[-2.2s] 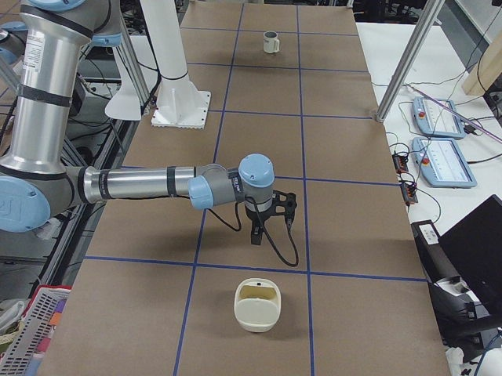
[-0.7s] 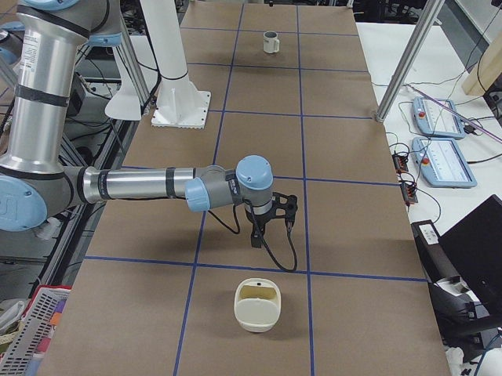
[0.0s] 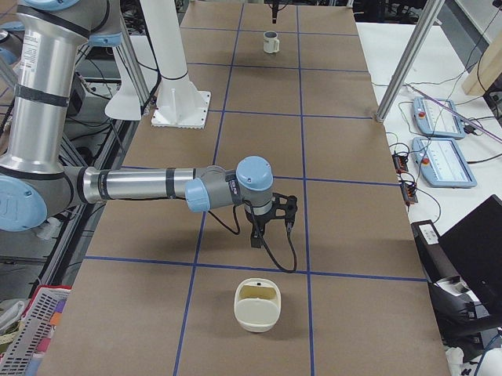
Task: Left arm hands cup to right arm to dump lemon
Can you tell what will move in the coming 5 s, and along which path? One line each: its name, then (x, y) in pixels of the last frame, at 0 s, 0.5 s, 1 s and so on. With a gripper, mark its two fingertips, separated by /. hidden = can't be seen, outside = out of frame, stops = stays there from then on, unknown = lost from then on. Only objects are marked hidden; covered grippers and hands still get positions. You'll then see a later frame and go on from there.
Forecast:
white cup with handle: (271, 42) (271, 42) (271, 42) (271, 42) (271, 42) (270, 41) (270, 40) (271, 45) (274, 60) (278, 71) (281, 79)
robot's left gripper: (274, 22)/(273, 28) (274, 27)/(273, 34) (273, 29)/(272, 36) (273, 31)/(272, 38) (271, 36)/(269, 43) (269, 41)/(268, 45) (268, 43)/(268, 43) (271, 41)/(271, 41) (270, 57)/(270, 57) (272, 72)/(272, 73) (273, 82)/(274, 83)
robot's right gripper: (264, 218)/(259, 244) (264, 219)/(259, 244) (264, 218)/(259, 244) (263, 219)/(259, 244) (263, 220)/(259, 245) (263, 220)/(259, 245) (263, 219)/(259, 245) (265, 212)/(262, 237) (272, 188)/(276, 213) (280, 160)/(287, 182) (283, 133)/(291, 152)

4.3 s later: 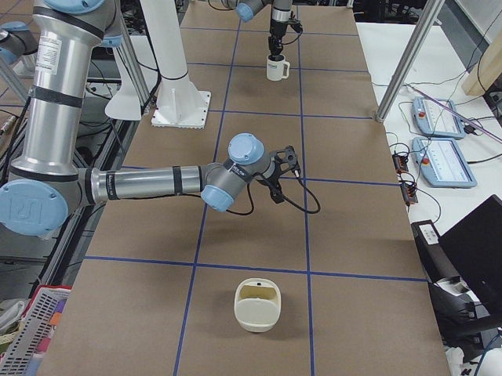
white cup with handle: (276, 68) (279, 75) (282, 82) (287, 86) (293, 82) (292, 82) (292, 83) (290, 84) (286, 85) (283, 85) (280, 85)
robot's left gripper: (271, 66)/(271, 66) (272, 79)/(273, 79) (274, 84)/(274, 85) (276, 83)/(276, 84) (286, 79)/(286, 80) (286, 80)/(287, 81) (283, 80)/(284, 81) (282, 81)/(282, 81) (280, 80)/(281, 81) (274, 82)/(275, 83) (270, 83)/(271, 83)
robot's right gripper: (275, 174)/(282, 197) (284, 145)/(291, 165) (280, 117)/(286, 135) (274, 87)/(280, 105) (264, 80)/(271, 96) (265, 81)/(271, 95) (269, 83)/(275, 96) (274, 82)/(279, 96) stops

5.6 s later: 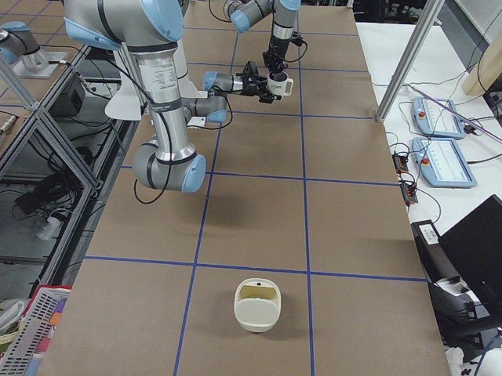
white cup with handle: (278, 85) (278, 85) (278, 85) (278, 108) (278, 138) (274, 173) (263, 219) (255, 244) (249, 258) (244, 266) (245, 268)
yellow-green lemon: hidden hidden hidden hidden hidden (272, 176) (260, 219) (253, 242) (248, 256) hidden hidden
robot's left gripper: (269, 83)/(269, 83) (265, 80)/(271, 85) (266, 62)/(280, 70) (270, 48)/(282, 54) (271, 44)/(283, 50) (271, 45)/(283, 51) (270, 47)/(281, 53) (271, 49)/(281, 57) stops
robot's right gripper: (277, 86)/(281, 99) (277, 88)/(281, 100) (278, 88)/(282, 100) (282, 106)/(286, 118) (284, 134)/(286, 150) (278, 170)/(278, 191) (266, 209)/(266, 232) (260, 230)/(258, 253) (256, 239)/(252, 260) (252, 248)/(247, 265) (253, 251)/(248, 265)

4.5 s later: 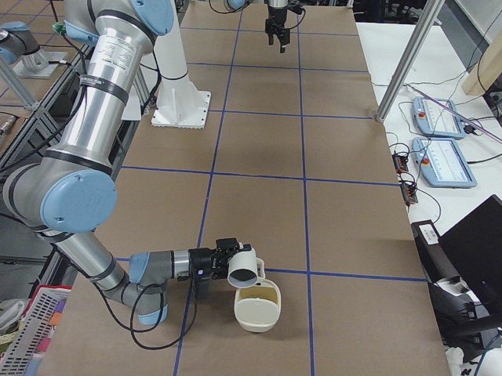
white cup with handle: (244, 267) (246, 268) (247, 269) (250, 268) (250, 269) (250, 270) (250, 270) (251, 268) (253, 267) (271, 249) (296, 225)
robot's right gripper: (252, 248)/(247, 266) (254, 251)/(248, 265) (257, 251)/(252, 263) (260, 253)/(255, 260) (260, 257)/(254, 260) (261, 258)/(254, 256) (260, 261)/(254, 255) (259, 265)/(252, 255) (263, 263)/(255, 251) (283, 239)/(273, 234) (307, 208)/(295, 216)

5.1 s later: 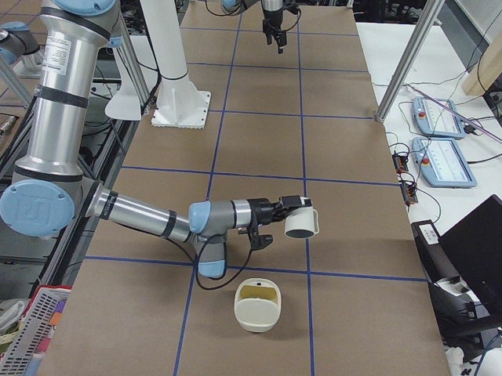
white cup with handle: (300, 221) (320, 183) (336, 145) (321, 117) (306, 92) (295, 87) (287, 85) (284, 83) (284, 82) stops
robot's left gripper: (269, 49)/(279, 58) (267, 51)/(277, 59) (266, 52)/(276, 60) (266, 52)/(276, 60) (266, 51)/(276, 58) (271, 52)/(283, 59) (275, 53)/(288, 62) (273, 59)/(284, 68) (269, 61)/(280, 71) (271, 62)/(282, 72) (272, 64)/(282, 74)
robot's right gripper: (313, 201)/(301, 211) (338, 164)/(329, 184) (336, 124)/(331, 145) (321, 99)/(318, 117) (307, 95)/(306, 110) (297, 91)/(296, 103) (289, 90)/(289, 101) (287, 87)/(287, 98) (287, 85)/(287, 96) (286, 83)/(286, 95) (284, 81)/(284, 93)

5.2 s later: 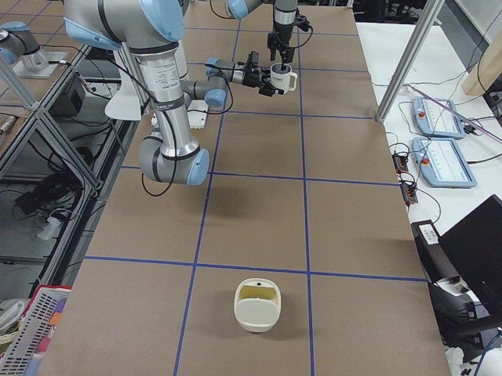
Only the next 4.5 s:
white cup with handle: (282, 78) (282, 77) (282, 77) (282, 77) (281, 77) (281, 77) (281, 68) (281, 57) (282, 46) (283, 43)
robot's left gripper: (272, 65)/(281, 74) (273, 68)/(278, 73) (273, 69)/(277, 73) (272, 69)/(277, 73) (273, 71)/(275, 72) (274, 71)/(274, 71) (276, 64)/(276, 64) (277, 53)/(277, 53) (277, 42)/(277, 42) (280, 38)/(281, 38)
robot's right gripper: (284, 81)/(284, 93) (284, 81)/(284, 92) (284, 81)/(284, 93) (284, 81)/(284, 92) (284, 81)/(284, 92) (282, 81)/(282, 94) (279, 86)/(279, 99) (280, 95)/(281, 107) (282, 110)/(286, 122) (287, 133)/(295, 146)

